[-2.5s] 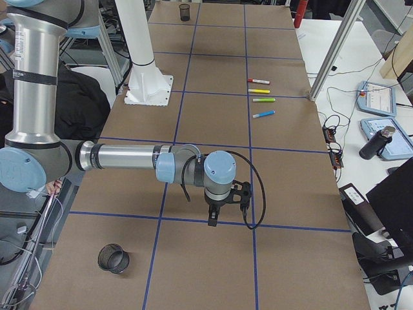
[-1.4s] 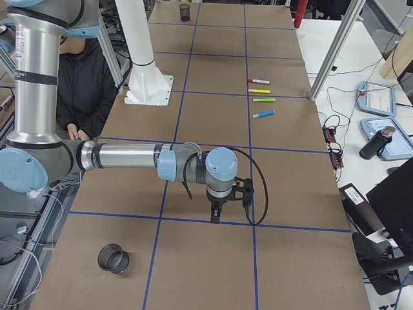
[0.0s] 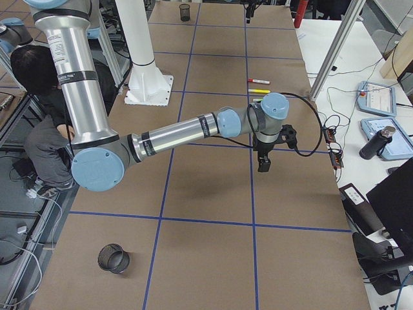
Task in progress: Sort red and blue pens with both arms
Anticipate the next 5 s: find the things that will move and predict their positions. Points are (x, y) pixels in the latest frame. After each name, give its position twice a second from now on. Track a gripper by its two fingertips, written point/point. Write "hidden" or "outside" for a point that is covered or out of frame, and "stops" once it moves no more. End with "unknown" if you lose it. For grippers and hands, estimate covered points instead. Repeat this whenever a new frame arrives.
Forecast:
robot's left gripper: (250, 20)/(247, 25) (251, 39)/(249, 45) (255, 54)/(254, 61) (257, 66)/(256, 73) (255, 72)/(254, 79) (254, 76)/(253, 82) (253, 78)/(252, 83) (252, 79)/(251, 84) stops
robot's right gripper: (256, 151)/(260, 170) (257, 141)/(260, 158) (256, 126)/(260, 142) (261, 120)/(264, 135) (264, 117)/(267, 131) stops

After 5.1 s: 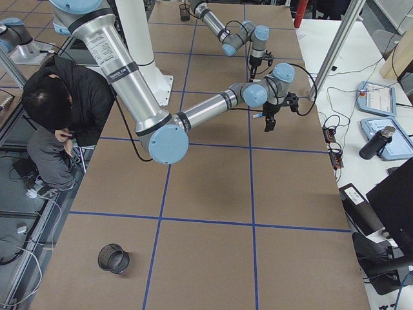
white pen with red cap: (259, 81) (264, 72) (267, 63) (267, 52) (267, 33) (267, 30) (268, 27) (267, 26) (266, 24) (265, 23) (261, 17)
robot's left gripper: (252, 80)/(252, 82) (256, 73)/(256, 75) (258, 63)/(258, 64) (255, 48)/(255, 49) (258, 33)/(258, 35) (258, 31)/(258, 32) (259, 30)/(259, 31) (258, 28)/(258, 29) (257, 27)/(257, 29) (257, 27)/(257, 28) (253, 22)/(253, 24)
robot's right gripper: (264, 116)/(266, 131) (267, 113)/(268, 127) (271, 108)/(273, 122) (270, 103)/(274, 115) (266, 104)/(270, 115) (258, 109)/(263, 119) (254, 113)/(259, 121) (253, 114)/(257, 121) (253, 115)/(256, 120) (254, 116)/(255, 118) (256, 114)/(257, 115)

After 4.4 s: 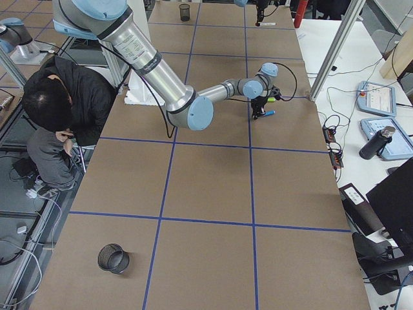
blue pen: (263, 114) (266, 112) (272, 113) (280, 121) (287, 132) (291, 148) (289, 158) (280, 164) (272, 169) (269, 172) (266, 175)
white pen with red cap: (266, 24) (262, 18) (259, 14) hidden hidden hidden hidden hidden hidden hidden hidden
robot's left gripper: (257, 27)/(257, 28) (255, 24)/(255, 25) (247, 12)/(247, 14) (238, 0)/(238, 1) outside outside outside outside outside outside outside/(183, 0)
robot's right gripper: (254, 116)/(256, 119) (255, 114)/(256, 116) (261, 114)/(262, 116) (270, 122)/(271, 124) (273, 136)/(274, 138) (277, 153)/(279, 155) (275, 163)/(277, 165) (260, 168)/(262, 171) (255, 170)/(256, 173) (252, 172)/(253, 175) (248, 177)/(250, 180)

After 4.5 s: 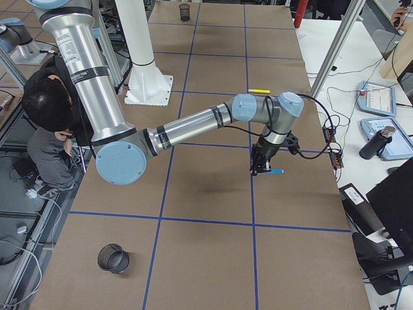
blue pen: (268, 172) (266, 175) (263, 179) (252, 192) (232, 210) (210, 224) (188, 237) (160, 243) (129, 246) (98, 250) (90, 250)
robot's left gripper: outside outside/(183, 0) (181, 0)/(184, 1) outside/(190, 0) outside outside outside outside stops
robot's right gripper: (252, 172)/(253, 176) (248, 177)/(249, 180) (245, 181)/(246, 185) (235, 193)/(237, 196) (214, 210)/(215, 214) (188, 228)/(188, 232) (160, 237)/(160, 241) (128, 241)/(126, 246) (91, 244)/(89, 249) (75, 243)/(72, 248) (78, 242)/(75, 247)

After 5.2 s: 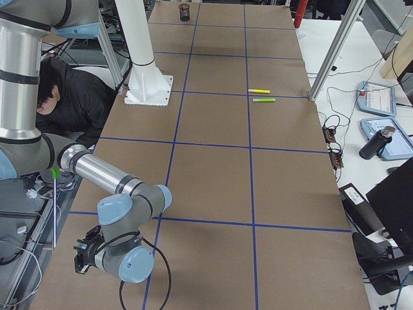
blue pen: (91, 250) (92, 251) (93, 251) (94, 252) hidden hidden (110, 256) stops
robot's right gripper: (80, 241)/(77, 247) (81, 242)/(78, 247) (81, 241)/(79, 246) (81, 241)/(79, 246) (88, 237)/(77, 257) (107, 247)/(95, 276) (141, 266)/(130, 296) (183, 250)/(172, 277) (217, 231)/(212, 257) (236, 213)/(233, 238) (239, 203)/(235, 227)

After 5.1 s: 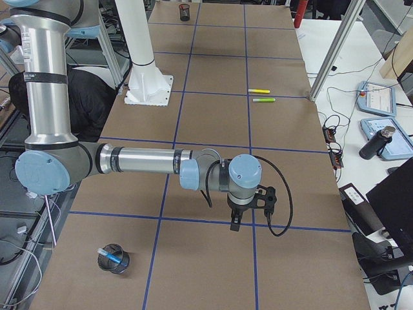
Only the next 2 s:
robot's right gripper: (239, 201)/(235, 224) (239, 191)/(236, 214) (236, 193)/(234, 215) stops

